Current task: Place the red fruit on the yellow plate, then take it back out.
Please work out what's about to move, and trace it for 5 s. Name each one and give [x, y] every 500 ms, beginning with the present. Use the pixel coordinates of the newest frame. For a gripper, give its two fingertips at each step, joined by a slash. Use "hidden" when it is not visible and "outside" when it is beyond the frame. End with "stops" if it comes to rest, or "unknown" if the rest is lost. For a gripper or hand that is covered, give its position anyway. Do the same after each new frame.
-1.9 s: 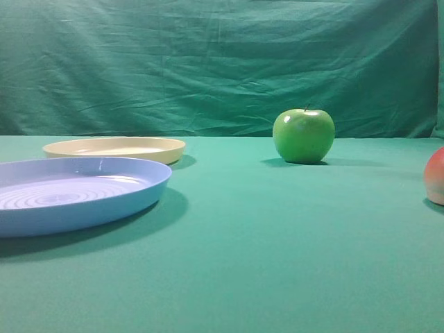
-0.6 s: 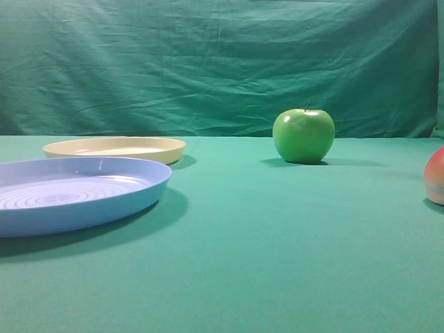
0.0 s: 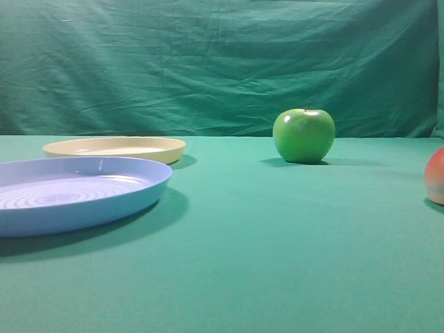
red fruit: [437, 176] [437, 176] [437, 176] [437, 176] [437, 176] [426, 153] [353, 55] [207, 36] [126, 101] [118, 127] [114, 138]
black robot gripper: outside outside outside outside [437, 161]/[443, 153] [426, 166]/[437, 154] [335, 62]/[370, 51] [194, 39]/[221, 29] [112, 105]/[146, 93] [96, 127]/[151, 115] outside

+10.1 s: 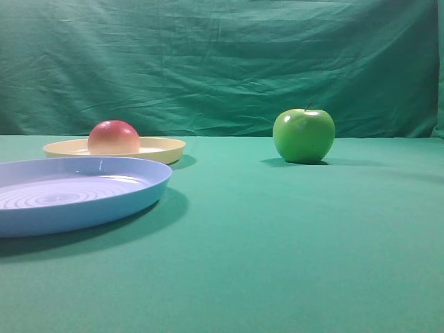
black robot gripper: outside outside outside outside outside [137, 60]/[210, 25] [82, 100]/[146, 95] [78, 140]/[140, 134] [105, 149]/[142, 137] outside outside

